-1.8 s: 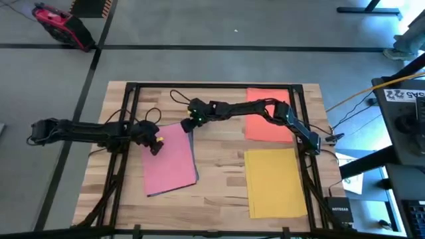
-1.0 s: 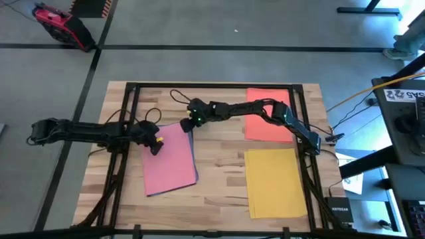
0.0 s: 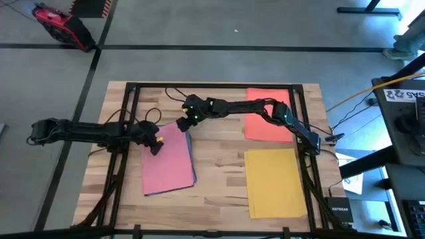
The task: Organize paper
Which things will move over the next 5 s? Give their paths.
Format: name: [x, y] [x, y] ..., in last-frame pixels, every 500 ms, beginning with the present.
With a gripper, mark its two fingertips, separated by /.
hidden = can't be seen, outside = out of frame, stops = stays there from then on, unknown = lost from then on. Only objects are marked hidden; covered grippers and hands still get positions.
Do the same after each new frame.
pink paper sheet: [167, 157] [166, 157] [165, 157] [165, 159] [165, 159] [165, 159] [165, 158] [166, 158] [173, 150] [190, 134] [216, 122]
left gripper: [155, 155]/[163, 144] [155, 155]/[163, 144] [155, 155]/[163, 144] [155, 155]/[163, 144] [155, 155]/[163, 144] [155, 155]/[163, 144] [155, 155]/[163, 144] [157, 151]/[168, 138] [159, 141]/[173, 125] [155, 135]/[170, 116] [155, 140]/[167, 124]
right gripper: [182, 131]/[181, 128] [180, 132]/[179, 129] [179, 133]/[177, 130] [183, 138]/[181, 134] [185, 135]/[182, 130] [185, 135]/[182, 131] [182, 135]/[181, 131] [180, 134]/[179, 131] [184, 127]/[182, 124] [196, 112]/[194, 110] [215, 100]/[213, 97]

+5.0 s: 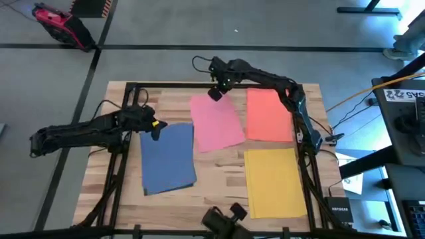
pink paper sheet: [216, 122] [221, 120] stops
left gripper: [155, 140]/[167, 124] [160, 142]/[169, 127] [164, 140]/[172, 126] [165, 140]/[173, 126] [166, 140]/[173, 126] [167, 139]/[174, 124] [167, 139]/[175, 124] [166, 140]/[175, 125] [164, 141]/[175, 127] stops
right gripper: [215, 100]/[213, 97] [220, 98]/[218, 95] [225, 92]/[223, 89] [227, 92]/[225, 89] [227, 93]/[225, 90] [226, 92]/[224, 88] [225, 94]/[222, 90] [220, 110]/[217, 106] [216, 122]/[214, 118] [214, 128]/[213, 124] [213, 130]/[211, 127]

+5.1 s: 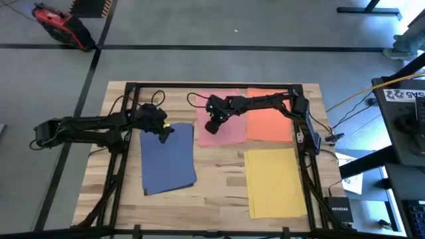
left gripper: [163, 143]/[175, 130] [163, 143]/[175, 130] [162, 143]/[175, 130] [162, 143]/[177, 131] [162, 146]/[179, 134] [162, 153]/[177, 140] [163, 160]/[176, 146] [165, 163]/[177, 148] stops
right gripper: [212, 131]/[211, 127] [213, 130]/[212, 127] [214, 128]/[213, 125] [213, 139]/[212, 135] [211, 156]/[210, 149] [210, 171]/[208, 160] [208, 186]/[207, 172] [202, 195]/[201, 177] [197, 196]/[196, 177] stops

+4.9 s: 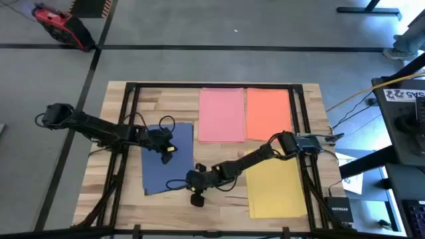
left gripper: [165, 164]/[177, 149] [165, 164]/[177, 149] [165, 165]/[173, 156] [168, 161]/[175, 152] [170, 157]/[177, 148] [170, 156]/[177, 148] [164, 162]/[173, 153] [158, 168]/[168, 159] stops
right gripper: [195, 196]/[196, 179] [195, 195]/[195, 178] [193, 193]/[194, 180] [193, 191]/[194, 179] [193, 190]/[194, 178] [193, 188]/[193, 177] [191, 186]/[191, 178] [190, 183]/[188, 178] stops

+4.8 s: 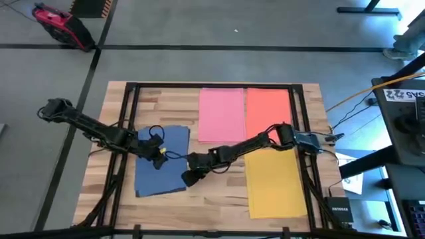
blue paper sheet: [162, 160] [162, 161] [173, 170] [191, 187] [204, 194] [206, 195] [206, 195] [208, 194] [213, 189] [216, 186] [218, 183]
left gripper: [157, 169]/[167, 159] [155, 173]/[166, 163] [154, 175]/[169, 166] [154, 176]/[171, 167] [153, 177]/[171, 167] stops
right gripper: [186, 183]/[185, 179] [187, 184]/[186, 181] [196, 194]/[195, 191] [211, 212]/[209, 208] [223, 217]/[222, 210] [218, 210]/[220, 193] [212, 196]/[213, 185] [208, 184]/[209, 179] [213, 181]/[214, 176] [214, 181]/[215, 175] [208, 187]/[209, 178]

